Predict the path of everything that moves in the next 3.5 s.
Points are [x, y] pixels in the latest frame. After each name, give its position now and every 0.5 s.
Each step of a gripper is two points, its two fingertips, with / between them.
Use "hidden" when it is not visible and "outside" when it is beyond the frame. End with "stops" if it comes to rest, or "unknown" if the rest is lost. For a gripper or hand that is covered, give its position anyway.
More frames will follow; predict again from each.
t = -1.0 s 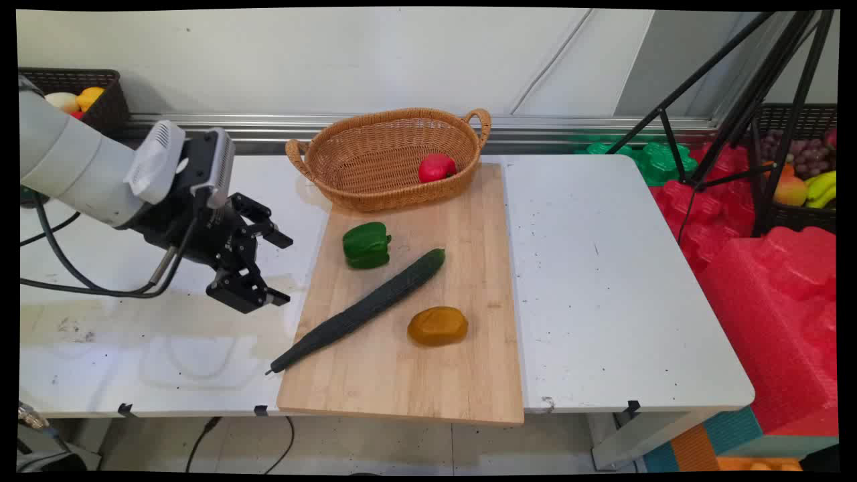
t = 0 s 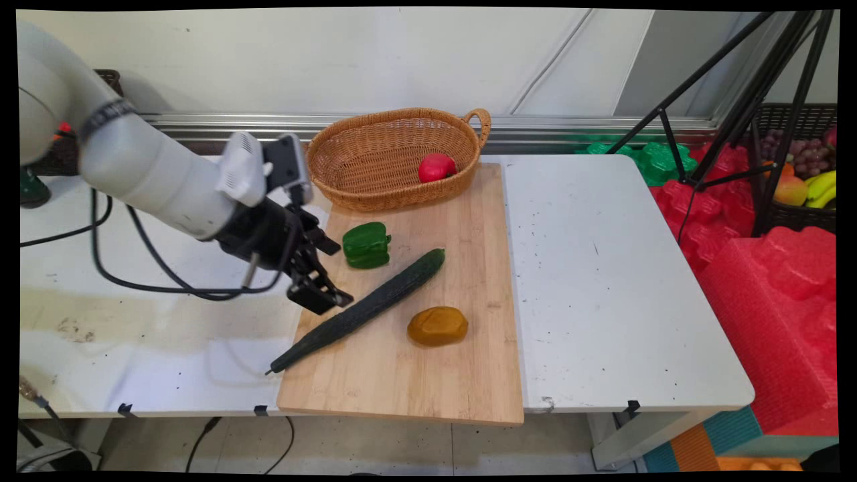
long dark green cucumber: [360, 312] [360, 312] [361, 312] [363, 308] [366, 289] [380, 210] [379, 143] [374, 134]
black robot gripper: [337, 248]/[351, 300] [350, 277]/[364, 324] [355, 294]/[369, 332] [360, 300]/[368, 320] [363, 281]/[371, 301] [372, 203]/[379, 223] [374, 137]/[382, 154] [371, 127]/[379, 144]

